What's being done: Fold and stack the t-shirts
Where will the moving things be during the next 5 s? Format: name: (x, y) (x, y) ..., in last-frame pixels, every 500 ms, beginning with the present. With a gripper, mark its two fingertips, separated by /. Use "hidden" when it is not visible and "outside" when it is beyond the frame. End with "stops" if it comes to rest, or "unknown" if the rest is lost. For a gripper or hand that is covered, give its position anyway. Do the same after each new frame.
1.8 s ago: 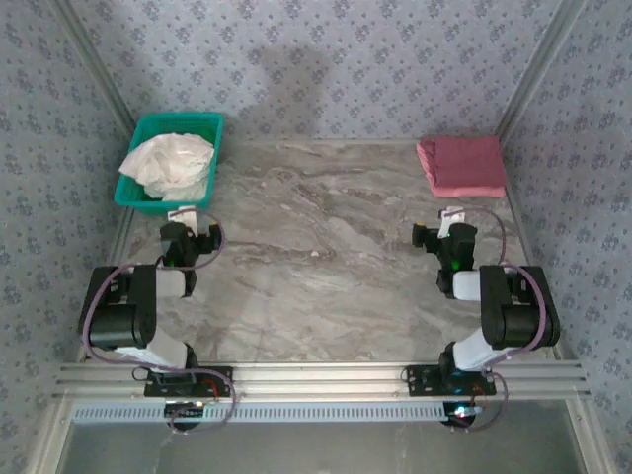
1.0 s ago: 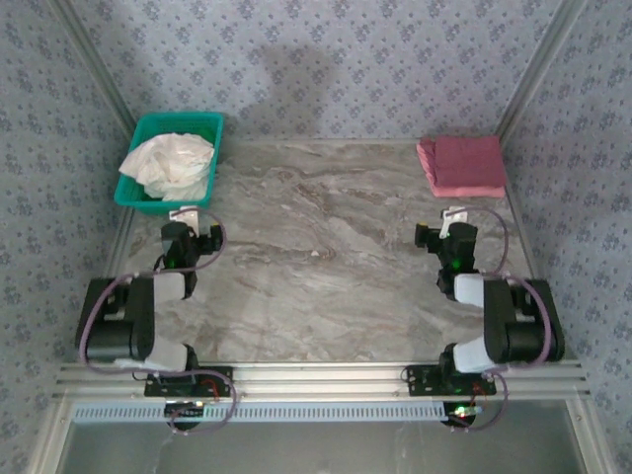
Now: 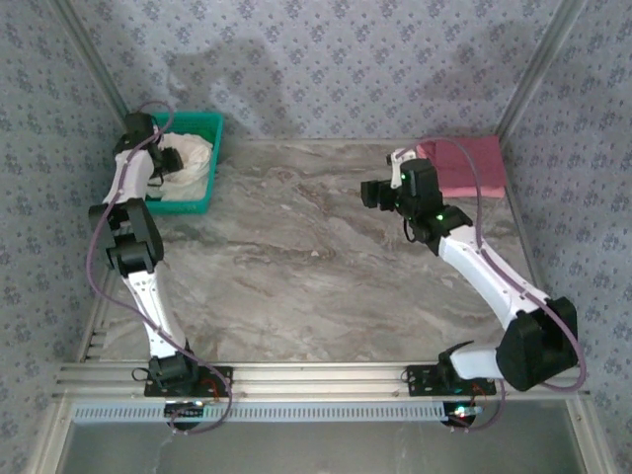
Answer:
white t-shirt: (172, 166) (178, 146) (225, 107) (258, 142) (291, 176) (318, 204) stops
robot's left gripper: (161, 169)/(175, 164) (171, 101)/(171, 101) (225, 34)/(225, 34) (306, 64)/(306, 64) (344, 125)/(367, 135) (219, 191)/(252, 189) (222, 231)/(249, 226) (221, 220)/(247, 215) (220, 219)/(245, 212) (217, 223)/(242, 216) (217, 227)/(242, 218)
robot's right gripper: (368, 184)/(400, 180) (372, 186)/(405, 182) (379, 181)/(412, 177) (405, 176)/(440, 179) (433, 181)/(468, 190) (375, 208)/(402, 207) (308, 221)/(330, 207) (316, 209)/(317, 208) (314, 193)/(326, 187) (293, 219)/(299, 212) (302, 195)/(303, 194)

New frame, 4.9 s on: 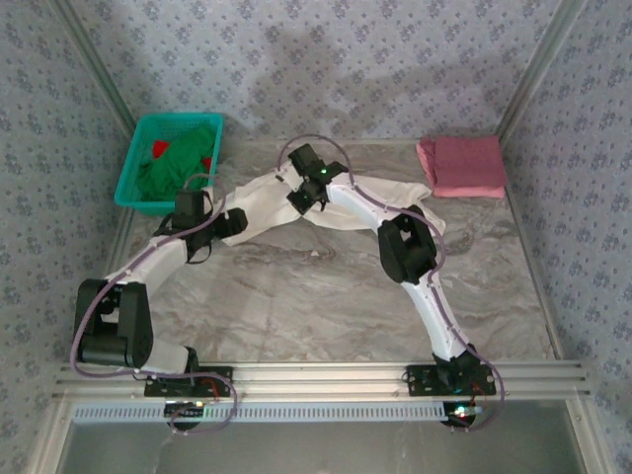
white t-shirt: (320, 201) (329, 205) (336, 207) (326, 207) (317, 212) (342, 235) (352, 194) (339, 215) (340, 215) (338, 213) (339, 219)
robot's left gripper: (216, 226)/(241, 218) (235, 216)/(261, 210) (271, 223)/(283, 221) (250, 209)/(250, 209) (199, 186)/(199, 186) (192, 190)/(192, 190) (203, 212)/(203, 212) (207, 215)/(207, 215) (210, 224)/(210, 224) (211, 224)/(211, 224) (197, 244)/(197, 244)
robot's right gripper: (299, 199)/(300, 199) (320, 181)/(321, 181) (325, 194)/(327, 193) (347, 176)/(348, 176) (437, 147)/(438, 147) (461, 131)/(462, 131) (439, 70)/(452, 71) (397, 180)/(423, 185) (401, 252)/(414, 257) (405, 241)/(406, 241) (429, 260)/(429, 261)

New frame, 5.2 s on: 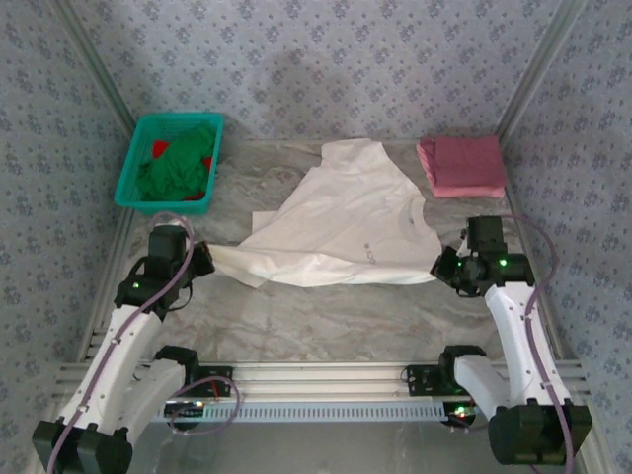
white t-shirt: (342, 225) (341, 230) (340, 235) (340, 237) (335, 233) (335, 220) (337, 213) stops
robot's left gripper: (204, 252)/(204, 252) (210, 250)/(221, 246) (235, 226)/(251, 222) (250, 221)/(267, 218) (262, 216)/(262, 216) (242, 163)/(242, 163) (235, 133)/(237, 133) (208, 131)/(236, 132) (219, 210)/(247, 209) (218, 217)/(237, 215) (221, 219)/(221, 219)
robot's right gripper: (438, 272)/(438, 272) (421, 236)/(426, 239) (384, 219)/(385, 219) (383, 229)/(384, 229) (384, 228)/(385, 229) (405, 239)/(406, 240) (411, 241)/(411, 242) (411, 232)/(411, 233) (385, 221)/(386, 222) (351, 246)/(365, 248) (355, 263)/(356, 263)

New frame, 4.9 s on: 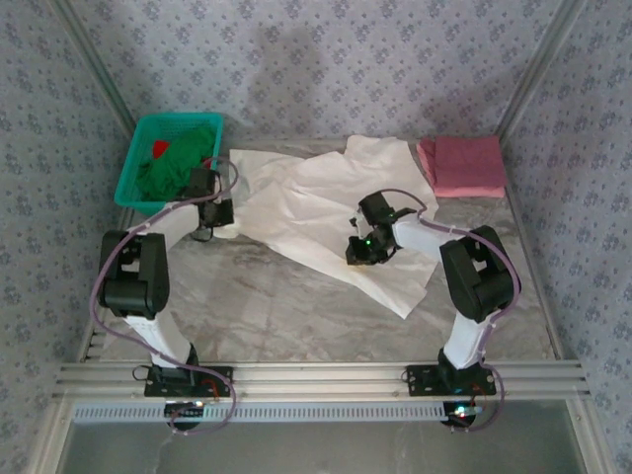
robot's left gripper: (224, 216)/(224, 216) (201, 212)/(212, 209) (231, 244)/(248, 241) (224, 227)/(224, 227) (207, 210)/(208, 210) (192, 240)/(211, 237) (259, 232)/(280, 236) (260, 242)/(277, 246) (255, 238)/(273, 242) (259, 240)/(277, 244) (253, 230)/(272, 232)
robot's right gripper: (350, 262)/(354, 262) (373, 249)/(374, 249) (370, 255)/(371, 255) (381, 245)/(381, 245) (391, 234)/(392, 234) (400, 248)/(408, 251) (416, 263)/(428, 267) (420, 268)/(421, 268) (423, 271)/(424, 272) (435, 229)/(436, 230) (414, 166)/(424, 173)

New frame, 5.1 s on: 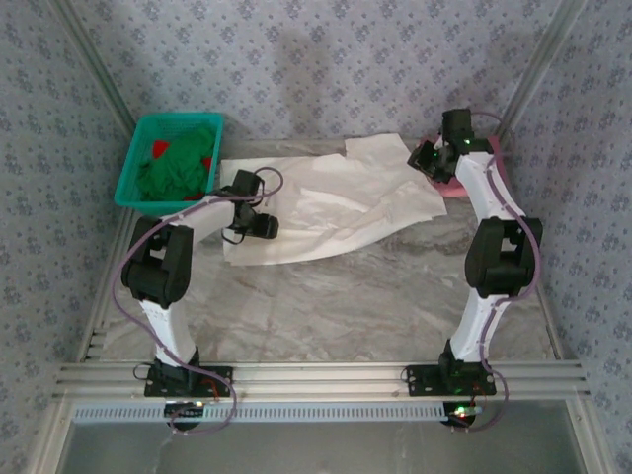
white t-shirt: (327, 201) (327, 201) (326, 201) (326, 201) (327, 204) (331, 209) (335, 215) (337, 218) (337, 218) (336, 216) (335, 212)
robot's left gripper: (253, 229)/(272, 232) (254, 230)/(272, 232) (254, 228)/(272, 230) (253, 230)/(272, 232) (252, 231)/(270, 233) (249, 228)/(268, 231) (246, 231)/(265, 233) (245, 241)/(265, 243) (342, 249)/(352, 274) (357, 272)/(358, 283) (367, 222)/(367, 222)
robot's right gripper: (413, 164)/(425, 171) (426, 227)/(433, 234) (423, 209)/(430, 217) (425, 198)/(426, 199) (412, 182)/(413, 183) (433, 215)/(434, 216) (427, 284)/(430, 287) (430, 263)/(439, 271) (420, 251)/(429, 258) (430, 248)/(438, 256) (415, 250)/(425, 257)

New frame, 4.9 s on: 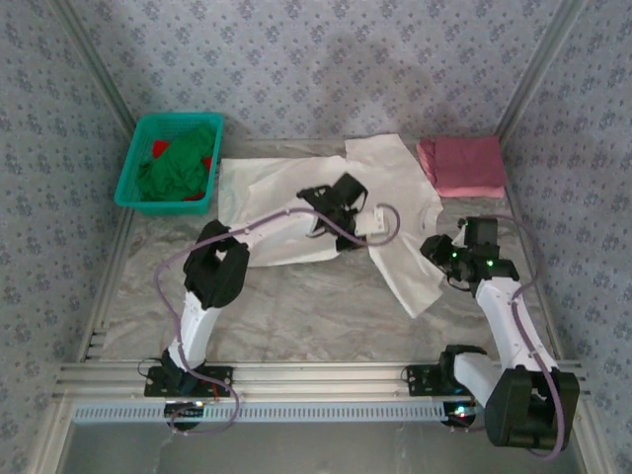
robot's left gripper: (364, 244)/(364, 244) (357, 226)/(357, 226) (350, 263)/(351, 269) (286, 216)/(301, 229) (245, 247)/(264, 248) (225, 249)/(245, 246) (219, 255)/(239, 251) (231, 267)/(257, 263) (227, 268)/(242, 263) (223, 246)/(223, 246) (208, 239)/(208, 239)
robot's right gripper: (424, 248)/(434, 255) (386, 261)/(403, 266) (406, 255)/(421, 265) (405, 272)/(418, 280) (413, 283)/(414, 284) (445, 270)/(445, 270) (453, 274)/(454, 275) (398, 264)/(415, 268) (396, 290)/(408, 294) (421, 274)/(422, 274) (439, 255)/(440, 256)

